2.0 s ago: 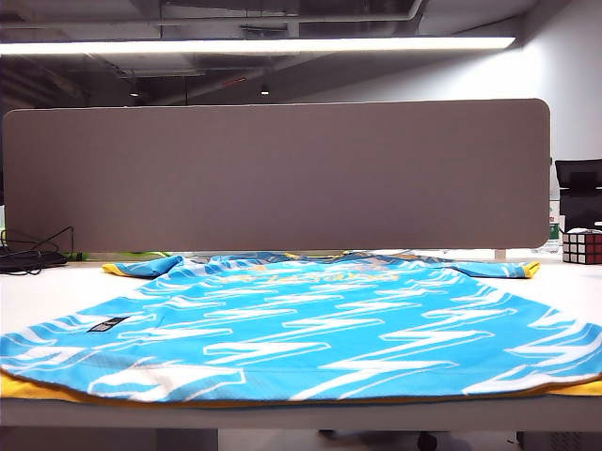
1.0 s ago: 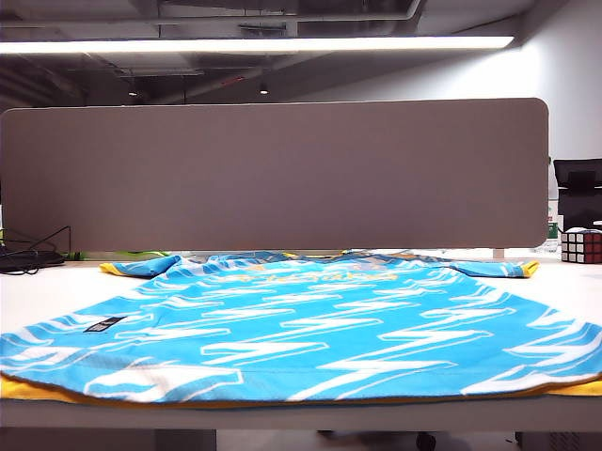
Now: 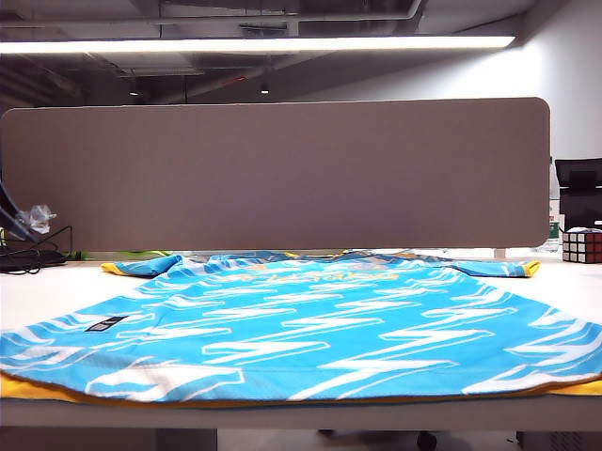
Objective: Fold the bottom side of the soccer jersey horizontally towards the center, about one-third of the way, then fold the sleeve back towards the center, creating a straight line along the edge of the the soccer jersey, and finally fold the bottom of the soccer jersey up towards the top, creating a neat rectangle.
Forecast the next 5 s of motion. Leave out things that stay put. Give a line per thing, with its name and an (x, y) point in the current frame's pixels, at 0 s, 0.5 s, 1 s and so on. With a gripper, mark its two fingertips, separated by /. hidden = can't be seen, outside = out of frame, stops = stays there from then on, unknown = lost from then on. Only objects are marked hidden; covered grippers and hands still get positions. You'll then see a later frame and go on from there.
blue soccer jersey: (305, 327) (305, 327) (305, 327) (305, 328) (304, 330) (303, 333) (301, 305) (301, 279) (301, 257) (301, 281) (301, 281)
left gripper: (37, 241)/(0, 272) (17, 290)/(0, 334) (52, 304)/(0, 347) (90, 307)/(21, 343) (92, 315)/(40, 342) (72, 341)/(60, 349) (47, 235)/(41, 240) outside outside (98, 172)/(88, 177) (100, 203)/(84, 218)
right gripper: outside outside (591, 305)/(600, 348) (559, 311)/(600, 348) (562, 326)/(597, 348) (572, 337)/(583, 344) (595, 229)/(599, 234) outside outside (522, 167)/(531, 171) (492, 190)/(501, 195)

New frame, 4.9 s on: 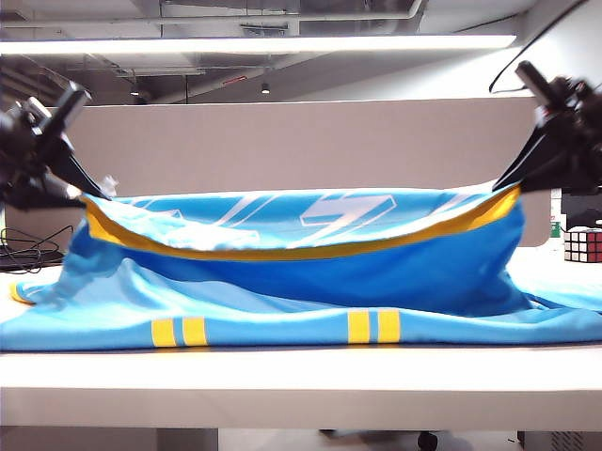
blue soccer jersey: (301, 272) (303, 302) (303, 308) (303, 308) (304, 308) (306, 308) (302, 296) (302, 297) (302, 303) stops
left gripper: (109, 199)/(100, 207) (79, 214)/(44, 245) (60, 242)/(18, 276) (62, 264)/(19, 296) (82, 269)/(43, 297) (74, 283)/(66, 292) (142, 213)/(137, 219) (188, 242)/(176, 250) (194, 254)/(162, 270) (107, 219)/(60, 245) (44, 243)/(0, 277)
right gripper: (492, 190)/(501, 195) outside outside outside (564, 274)/(600, 303) (580, 293)/(592, 302) (501, 230)/(510, 234) (434, 237)/(449, 237) (405, 225)/(436, 237) (464, 180)/(503, 201) (518, 222)/(569, 251)

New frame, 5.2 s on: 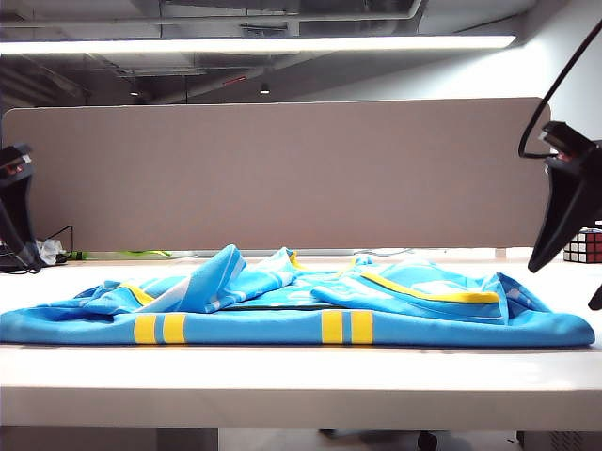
blue soccer jersey: (301, 303) (300, 303) (298, 303) (301, 303) (304, 295) (297, 253) (290, 252) (280, 279) (266, 285) stops
left gripper: (39, 271)/(0, 308) (50, 286)/(0, 325) (65, 294)/(3, 331) (88, 302)/(46, 335) (61, 304)/(55, 311) (25, 164)/(20, 171) (70, 162)/(64, 173) (138, 222)/(124, 234) (123, 187)/(97, 206) (66, 89)/(58, 99) outside
right gripper: (530, 271)/(590, 307) (525, 300)/(585, 335) (502, 298)/(559, 336) (509, 303)/(558, 336) (540, 303)/(549, 310) (576, 180)/(584, 186) (530, 168)/(539, 174) (437, 212)/(452, 221) (423, 159)/(450, 177) (476, 93)/(485, 99) (570, 117)/(573, 126)

